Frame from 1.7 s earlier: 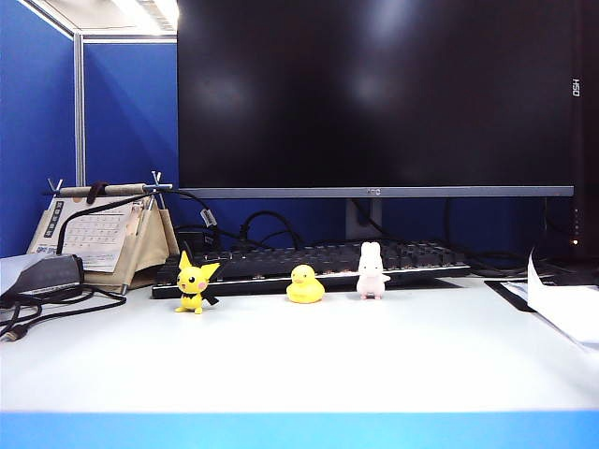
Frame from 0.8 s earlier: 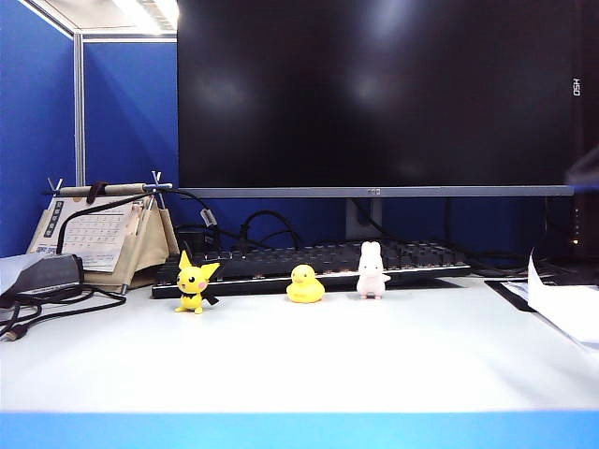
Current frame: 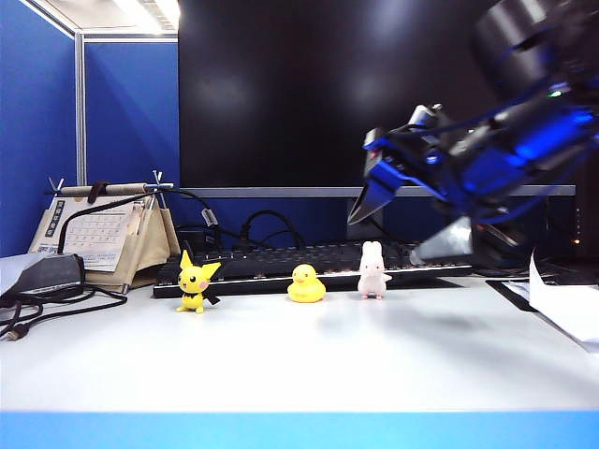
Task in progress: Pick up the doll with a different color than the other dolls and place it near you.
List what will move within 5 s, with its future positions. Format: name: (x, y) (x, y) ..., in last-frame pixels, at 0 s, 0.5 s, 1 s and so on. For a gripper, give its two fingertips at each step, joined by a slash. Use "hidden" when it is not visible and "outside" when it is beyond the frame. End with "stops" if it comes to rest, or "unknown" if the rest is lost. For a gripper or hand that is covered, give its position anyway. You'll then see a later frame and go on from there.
white and pink rabbit doll: (372, 272) (372, 272) (371, 272) (372, 273) (376, 277) (373, 276) (372, 274) (400, 282) stops
robot's right gripper: (350, 219)/(406, 257) (344, 230)/(398, 255) (335, 272)/(388, 296) (331, 246)/(374, 267) (344, 281)/(366, 291) (343, 281)/(364, 291) (341, 252)/(362, 262) (339, 245)/(363, 258) (371, 232)/(414, 252) (369, 273)/(413, 292) (376, 282)/(400, 292)

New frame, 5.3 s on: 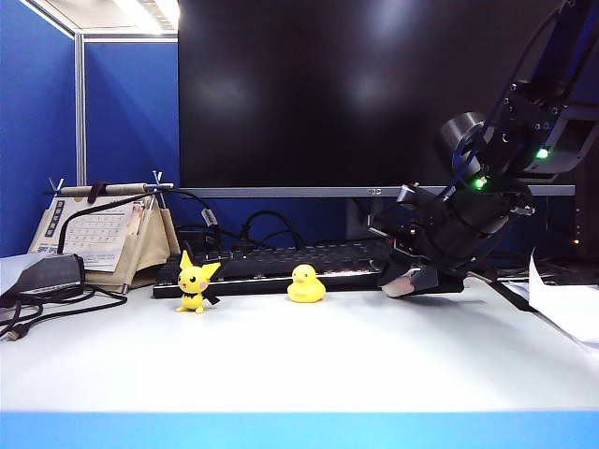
white and pink rabbit doll: (400, 282) (390, 255) (349, 242) (316, 260) (292, 288) (290, 293) (304, 320) (312, 336) (314, 340) stops
robot's right gripper: (377, 285)/(392, 292) (369, 256)/(383, 264) (327, 239)/(342, 248) (320, 258)/(335, 268) (244, 302)/(265, 312) (268, 293)/(287, 303) (280, 321)/(301, 330) (286, 333)/(309, 343) (272, 326)/(322, 348) (287, 279)/(346, 307) (348, 211)/(353, 214)

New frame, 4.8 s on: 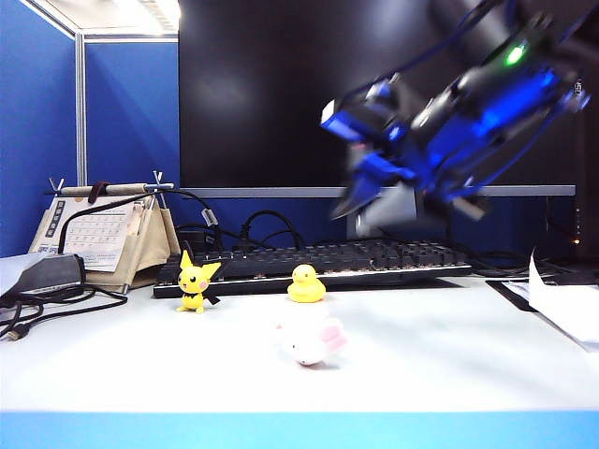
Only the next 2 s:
robot's right gripper: (332, 210)/(350, 221) (406, 222)/(411, 224) (556, 314)/(562, 316) outside outside

